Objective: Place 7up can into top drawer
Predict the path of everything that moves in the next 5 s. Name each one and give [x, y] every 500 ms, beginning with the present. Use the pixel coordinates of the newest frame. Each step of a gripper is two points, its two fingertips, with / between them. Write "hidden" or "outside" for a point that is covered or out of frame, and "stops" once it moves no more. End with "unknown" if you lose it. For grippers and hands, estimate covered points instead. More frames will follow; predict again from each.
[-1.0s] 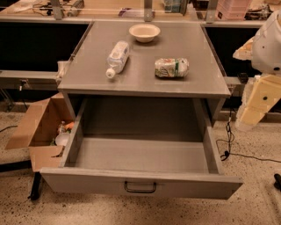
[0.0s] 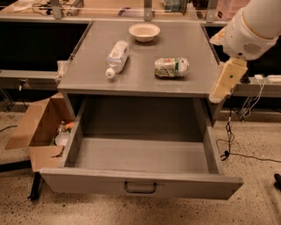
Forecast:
white and green 7up can: [172, 68] [172, 68] [172, 68] [171, 68] [169, 68] [170, 65] [176, 55] [174, 58] [172, 68] [172, 86] [173, 123]
robot gripper: [214, 101]/[215, 86] [194, 81]/[195, 69] [179, 78]/[180, 66] [169, 78]/[170, 66] [166, 79]/[168, 67] [165, 76]/[168, 64] [170, 68]/[173, 54] [169, 72]/[172, 56] [167, 82]/[170, 66] [165, 100]/[169, 83] [166, 134]/[169, 120]

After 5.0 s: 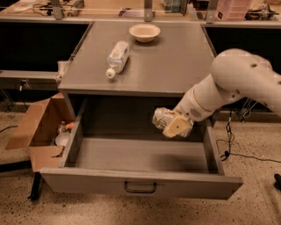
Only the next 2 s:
white and green 7up can: [173, 123] [175, 138] [176, 142] stops
robot gripper: [166, 134]/[169, 120] [168, 149]/[171, 135] [169, 153]/[172, 140] stops

